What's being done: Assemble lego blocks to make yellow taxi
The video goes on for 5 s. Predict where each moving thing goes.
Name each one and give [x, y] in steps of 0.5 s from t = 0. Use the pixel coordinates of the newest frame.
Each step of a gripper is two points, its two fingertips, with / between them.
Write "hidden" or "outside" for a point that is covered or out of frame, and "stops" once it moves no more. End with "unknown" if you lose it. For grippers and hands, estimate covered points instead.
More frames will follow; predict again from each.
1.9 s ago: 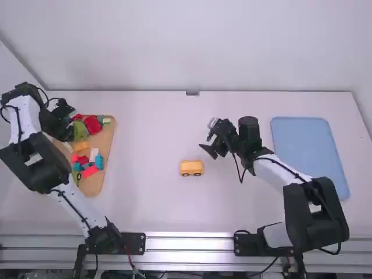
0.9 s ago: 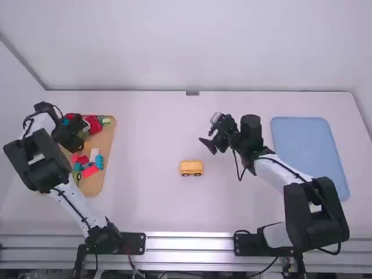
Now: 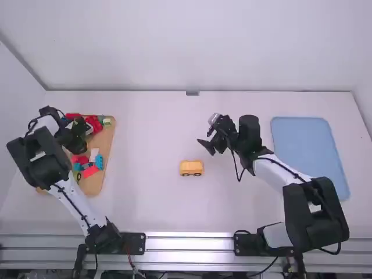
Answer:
small yellow lego brick: [81, 146] [80, 142] [97, 142] [141, 150] [157, 163] [162, 169] stops
robot's left gripper: [78, 145]/[86, 151] [79, 148]/[84, 151] [87, 134]/[91, 137] [135, 143]/[136, 148] [157, 161]/[157, 167] [164, 167]/[163, 173] [162, 161]/[161, 181] [165, 144]/[164, 166] [166, 139]/[166, 161] [163, 142]/[160, 163] [160, 150]/[160, 172]

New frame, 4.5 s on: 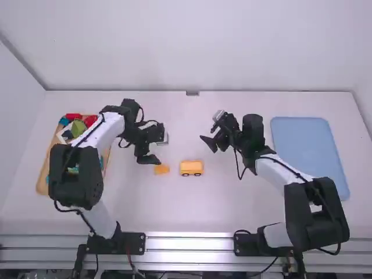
small yellow lego brick: [162, 169] [162, 169] [162, 169] [162, 169] [163, 168] [165, 163] [171, 160] [176, 160] [180, 161] stops
robot's left gripper: [163, 142]/[160, 163] [160, 150]/[160, 172] [158, 151]/[163, 172] [161, 158]/[163, 177] [162, 167]/[163, 171] [162, 164]/[163, 170] [171, 159]/[172, 166] [177, 161]/[178, 168] [180, 159]/[181, 166] stops
robot's right gripper: [201, 136]/[215, 118] [200, 137]/[215, 118] [200, 139]/[215, 121] [200, 139]/[215, 121] [201, 140]/[215, 122] [199, 150]/[210, 130] [197, 174]/[200, 151] [196, 176]/[197, 155] [194, 176]/[195, 156] [195, 176]/[195, 158] [194, 173]/[194, 163]

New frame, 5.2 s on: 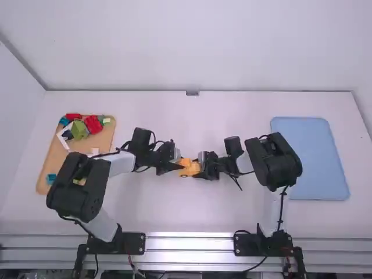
small yellow lego brick: [184, 163] [189, 166] stops
robot's left gripper: [183, 160]/[184, 166] [189, 163]/[189, 169] [190, 163]/[190, 169] [191, 164]/[191, 170] [192, 164]/[193, 170] [192, 164]/[192, 170] [192, 164]/[192, 170] [192, 164]/[193, 170] [191, 165]/[191, 174] [191, 163]/[191, 177] [189, 155]/[190, 170]

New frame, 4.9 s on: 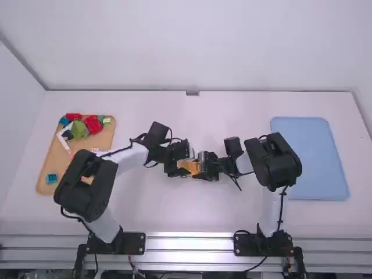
small yellow lego brick: [189, 166] [189, 166] [189, 166] [189, 160] [226, 157] [263, 153] [301, 150] hidden hidden hidden [302, 158]
yellow wheeled lego car base: [189, 169] [189, 169] [189, 169] [189, 164] [225, 161] [261, 157] [298, 154] hidden hidden hidden [298, 159]
robot's left gripper: [189, 156]/[190, 173] [190, 165]/[190, 165] [191, 166]/[191, 166] [175, 133]/[184, 155] [145, 121]/[167, 132] [141, 118]/[164, 127] [141, 118]/[164, 127] [139, 126]/[162, 134] [136, 117]/[162, 124] [140, 112]/[164, 122] [115, 114]/[134, 116]
robot's right gripper: [193, 175]/[193, 163] [193, 175]/[193, 163] [193, 175]/[193, 163] [192, 169]/[193, 157] [220, 149]/[227, 139] [281, 141]/[295, 137] [292, 156]/[309, 158] [287, 154]/[310, 157] [259, 134]/[286, 127] [248, 134]/[274, 122] [259, 149]/[278, 146]

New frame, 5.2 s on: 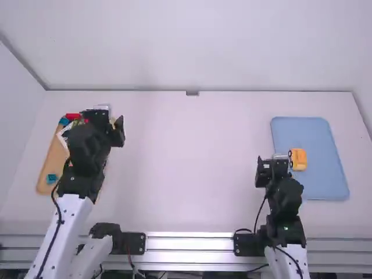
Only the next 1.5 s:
robot's left gripper: [107, 116]/[122, 117] [113, 140]/[118, 140] [119, 156]/[119, 156] [120, 160]/[120, 160]
robot's right gripper: [259, 156]/[273, 155] [264, 160]/[269, 160] [267, 159]/[267, 159] [267, 159]/[267, 159]

